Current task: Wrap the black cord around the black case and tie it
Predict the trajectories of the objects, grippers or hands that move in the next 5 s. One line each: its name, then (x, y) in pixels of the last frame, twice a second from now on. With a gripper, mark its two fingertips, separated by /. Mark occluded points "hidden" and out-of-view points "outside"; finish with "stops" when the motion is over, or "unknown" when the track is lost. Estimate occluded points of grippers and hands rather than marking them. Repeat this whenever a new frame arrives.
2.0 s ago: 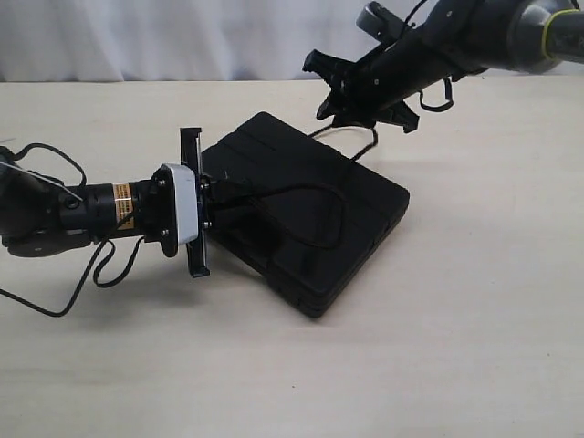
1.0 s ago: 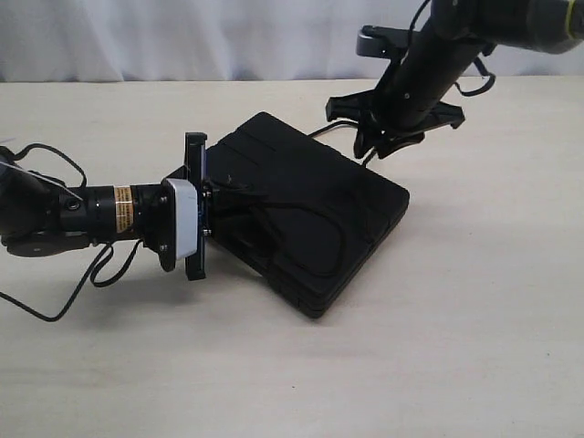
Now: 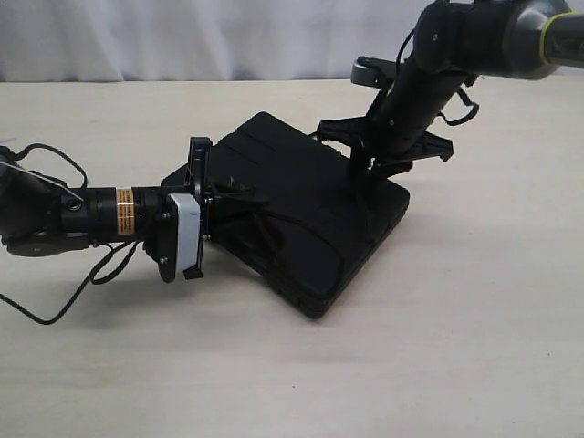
black cord: (304, 204) (306, 203) (304, 200) (301, 196) (301, 196) (299, 196) (299, 196) (299, 196) (299, 196) (300, 192) (301, 187)
robot's left gripper: (272, 204)/(270, 214) (270, 195)/(269, 205) (270, 187)/(268, 197) (265, 175)/(264, 184) stops
robot's right gripper: (348, 176)/(371, 180) (323, 172)/(327, 173) (288, 168)/(292, 170) (282, 196)/(286, 198) (278, 203)/(295, 208) (308, 161)/(347, 166) (294, 304)/(337, 298) (275, 300)/(318, 301) (276, 311)/(280, 311) (286, 244)/(290, 244) (307, 210)/(311, 210)

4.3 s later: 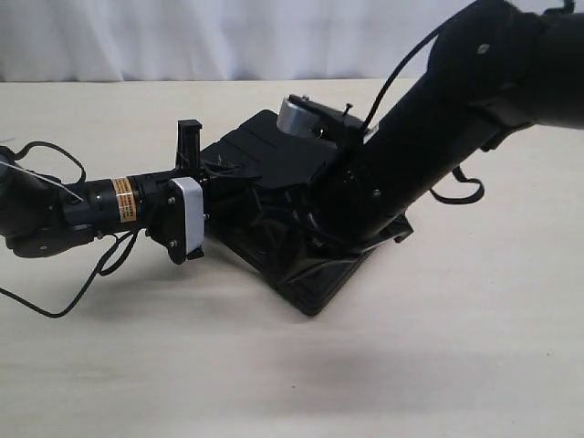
black plastic case: (287, 208) (287, 208) (287, 208) (287, 208) (287, 208) (287, 208) (287, 208) (289, 206) (292, 201) (274, 198) (233, 207)
black cord: (299, 193) (301, 189) (301, 183) (305, 191) (311, 179) (316, 173) (318, 173) (320, 175) (320, 178) (304, 175) (281, 182)
robot's left gripper: (262, 176)/(261, 186) (264, 174)/(264, 184) (264, 174)/(265, 185) (268, 170)/(273, 215) (205, 170)/(226, 202) (187, 242)/(217, 244) (204, 255)/(232, 242) (229, 247)/(249, 223) (233, 231)/(243, 216) (202, 219)/(211, 205) (132, 210)/(138, 199)
robot's right gripper: (274, 276)/(278, 276) (308, 213)/(312, 214) (306, 201)/(310, 201) (306, 201)/(310, 201) (342, 152)/(346, 152) (352, 101)/(356, 99) (352, 98)/(355, 96) (351, 97)/(355, 96) (351, 97)/(355, 96) (383, 90)/(387, 88) (485, 102)/(489, 102)

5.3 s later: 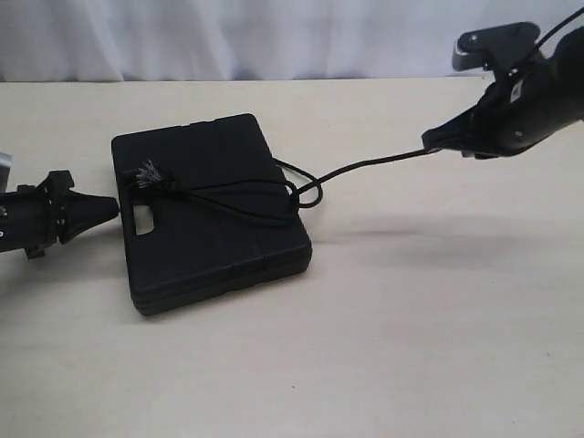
black plastic case: (210, 214) (210, 214) (210, 214) (210, 214) (214, 212) (222, 210) (222, 209) (204, 209) (166, 214) (162, 229) (162, 229)
black cord: (268, 187) (277, 190) (283, 192) (283, 192) (284, 191) (287, 190) (289, 188) (300, 180) (312, 177) (310, 188) (310, 189)
robot's left gripper: (119, 206)/(119, 206) (122, 210)/(122, 209) (122, 210)/(122, 209) (121, 207)/(121, 207) (121, 212)/(129, 198) (140, 213)/(153, 200) (150, 209)/(163, 196) (125, 199)/(135, 188) (104, 180)/(115, 171) (100, 207)/(112, 199) (99, 206)/(111, 197)
robot's right gripper: (464, 149)/(468, 148) (457, 183)/(485, 178) (496, 149)/(539, 128) (383, 173)/(391, 136) (342, 189)/(342, 174) (338, 179)/(338, 175) (338, 179)/(338, 175) (387, 168)/(388, 164) (483, 180)/(485, 178) (475, 220)/(495, 201) (372, 200)/(384, 162)

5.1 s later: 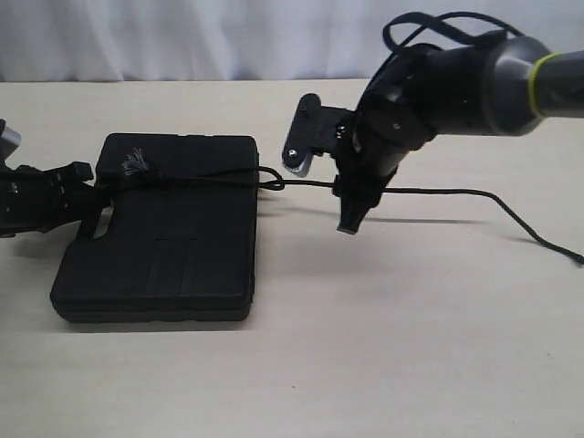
black plastic case: (162, 229) (162, 229) (167, 227) (188, 226) (240, 226) stops
black cord: (310, 189) (310, 189) (314, 184) (328, 183) (358, 195) stops
robot's left gripper: (99, 206)/(111, 197) (98, 206)/(110, 198) (101, 205)/(113, 197) (114, 200)/(124, 192) (95, 197)/(95, 197) (100, 190)/(104, 187) (109, 135)/(111, 134) (104, 69)/(105, 69) outside outside outside
robot's right gripper: (354, 198)/(364, 164) (309, 192)/(315, 170) (342, 168)/(344, 164) (377, 180)/(379, 177) (423, 202)/(426, 200) (408, 201)/(441, 184) (445, 155)/(483, 141) (501, 151)/(505, 150) (517, 135)/(521, 133) (516, 135)/(520, 134) (548, 139)/(552, 138)

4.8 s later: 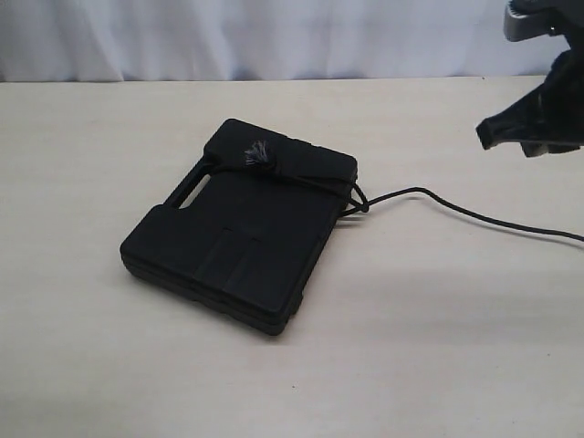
robot's right gripper: (528, 147)/(533, 146) outside outside outside outside outside stops

